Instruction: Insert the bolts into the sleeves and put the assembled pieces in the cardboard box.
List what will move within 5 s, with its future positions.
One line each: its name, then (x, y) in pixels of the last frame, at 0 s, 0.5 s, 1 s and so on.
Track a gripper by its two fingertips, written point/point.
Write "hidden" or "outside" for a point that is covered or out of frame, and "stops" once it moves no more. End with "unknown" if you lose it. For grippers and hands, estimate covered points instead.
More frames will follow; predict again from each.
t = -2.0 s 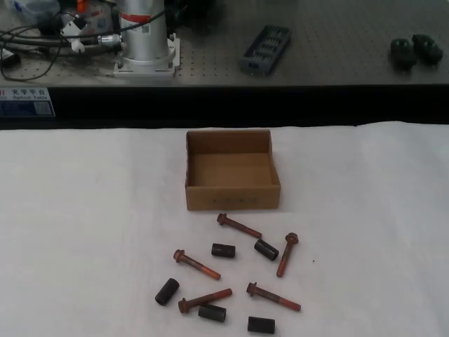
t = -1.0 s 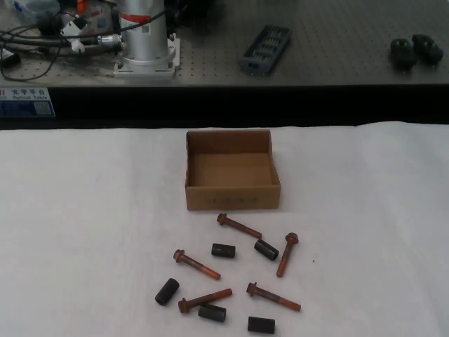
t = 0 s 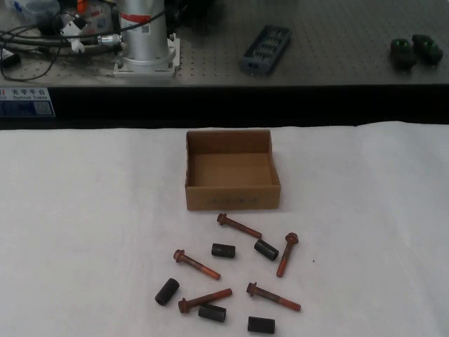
rusty flange bolt: (273, 296) (273, 296) (273, 296) (273, 296) (273, 296) (273, 296) (273, 296) (273, 296) (275, 263) (277, 230) (306, 215)
robot's left gripper: outside outside (1, 303)/(1, 304) outside (0, 233)/(1, 234) (4, 242)/(4, 243) (4, 242)/(4, 243) (4, 242)/(4, 243) (4, 242)/(4, 243) (10, 244)/(10, 245) (81, 209)/(81, 214)
robot's right gripper: outside outside outside outside (292, 248)/(293, 246) (257, 243)/(271, 224) (273, 294)/(283, 274) (266, 298)/(275, 277) (264, 303)/(266, 297) (261, 282)/(264, 279) (285, 186)/(288, 183)

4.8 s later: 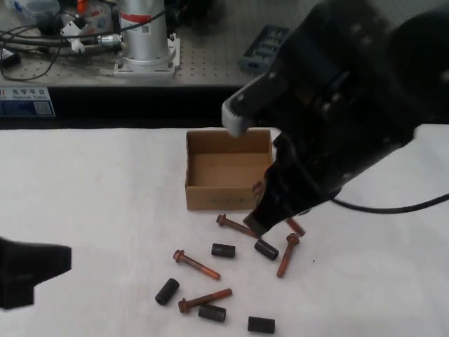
rusty flange bolt: (279, 210) (348, 223) hidden hidden hidden hidden hidden hidden (334, 148) (306, 158) (324, 150)
black cylindrical sleeve: (167, 291) (167, 291) (167, 291) (167, 291) (167, 291) (166, 291) (172, 271) (196, 230) (242, 246) (292, 281) (285, 268)
robot's left gripper: (54, 230)/(54, 231) (122, 163)/(115, 198) (159, 218)/(148, 241) (191, 225)/(174, 252) (183, 254)/(166, 275) (186, 265)/(169, 285) (183, 269)/(175, 279) (223, 178)/(218, 192) (245, 196)/(244, 214) (291, 234)/(289, 255) (293, 231)/(290, 251)
robot's right gripper: (267, 206)/(270, 203) (324, 193)/(327, 189) (438, 248)/(443, 245) outside outside outside outside outside (334, 129)/(338, 126) (304, 137)/(306, 133) (347, 110)/(348, 105)

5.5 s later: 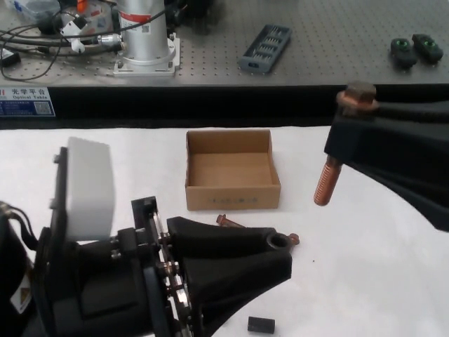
rusty flange bolt: (342, 143) (304, 165) (290, 176) (289, 179) (287, 196) (269, 197) (241, 180) (232, 126) (232, 106) (219, 134) (212, 151)
black cylindrical sleeve: (278, 256) (277, 244) (278, 243) (279, 243) (281, 237) (267, 211) (242, 176) (232, 117) (232, 101) (219, 130) (212, 147)
robot's left gripper: (270, 213)/(273, 232) (267, 199)/(271, 220) (266, 195)/(270, 216) (266, 198)/(271, 219) (269, 201)/(274, 222) (257, 173)/(265, 195) (222, 108)/(231, 131) (223, 74)/(226, 94) (246, 60)/(246, 74) (219, 97)/(220, 108) (217, 137)/(217, 146)
robot's right gripper: (344, 121)/(345, 117) (295, 143)/(296, 139) (290, 157)/(291, 152) (289, 160)/(290, 156) (289, 158)/(290, 153) (282, 201)/(288, 168) (341, 144)/(347, 123) (437, 206)/(438, 203) outside outside outside

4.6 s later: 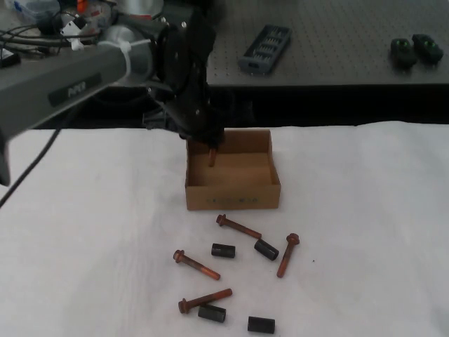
rusty flange bolt: (215, 142) (211, 153) (210, 163) (210, 172) (210, 172) (210, 172) (210, 172) (210, 172) hidden hidden hidden
black cylindrical sleeve: (216, 137) (212, 149) (210, 158) (210, 166) (210, 166) (210, 166) (210, 166) (210, 166) hidden hidden hidden
robot's left gripper: (220, 105)/(220, 115) (216, 139)/(216, 149) (214, 130)/(215, 140) (212, 130)/(212, 143) (208, 107)/(207, 121) (175, 54)/(172, 64) (115, 147)/(112, 159) (59, 225)/(58, 238) (34, 243)/(34, 257) (27, 264)/(25, 279) (27, 264)/(25, 279)
robot's right gripper: outside outside outside outside outside (328, 274)/(336, 260) (283, 244)/(292, 230) (219, 216)/(227, 205) (182, 257)/(192, 240) (187, 274)/(195, 259) (191, 269)/(193, 266)

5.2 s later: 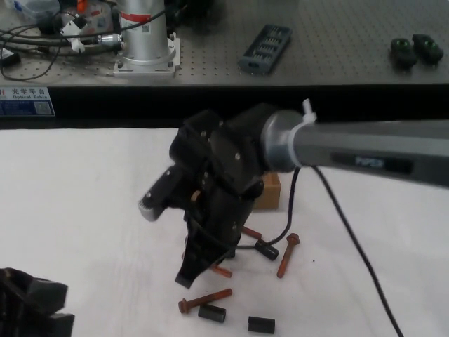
rusty flange bolt: (207, 265) (227, 197) (312, 206) (426, 255) hidden hidden hidden hidden hidden hidden (443, 177)
black cylindrical sleeve: (223, 251) (223, 251) (223, 251) (223, 251) (223, 251) (224, 251) (224, 251) (225, 252) (227, 248) (247, 229) (281, 205)
robot's left gripper: (43, 257)/(42, 271) (96, 268)/(90, 281) (127, 259)/(119, 268) (222, 223)/(212, 227) (244, 213)/(220, 220) (238, 242)/(214, 245) (240, 229)/(217, 232) (248, 231)/(225, 232) (244, 233)/(232, 234) (271, 191)/(261, 200) (310, 167)/(300, 181)
robot's right gripper: (197, 268)/(200, 265) (218, 203)/(220, 200) (294, 181)/(297, 176) outside outside outside outside outside outside outside outside

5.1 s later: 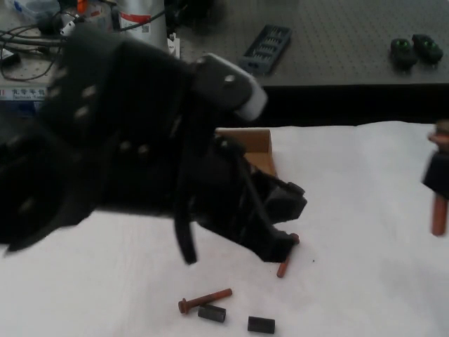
rusty flange bolt: (443, 177) (300, 152) (247, 145) (242, 151) (238, 146) (234, 140) (234, 142) (232, 152) (217, 138) (230, 98) (243, 59)
black cylindrical sleeve: (288, 200) (248, 227) (239, 237) (242, 222) (243, 214) (244, 205) (242, 190) (233, 164) (217, 132) (230, 91) (243, 51)
robot's left gripper: (308, 167)/(299, 183) (238, 190)/(236, 209) (235, 196)/(234, 216) (235, 177)/(236, 198) (238, 182)/(239, 202) (233, 156)/(235, 177) (219, 118)/(224, 140) (214, 108)/(219, 131) (189, 77)/(195, 100) (260, 63)/(259, 83) (254, 11)/(254, 26)
robot's right gripper: (433, 152)/(436, 148) (297, 135)/(299, 131) (237, 134)/(239, 130) (236, 138)/(237, 134) (221, 150)/(223, 146) (215, 140)/(216, 136) (208, 151)/(215, 133) (228, 133)/(239, 116) (340, 114)/(349, 106) outside outside

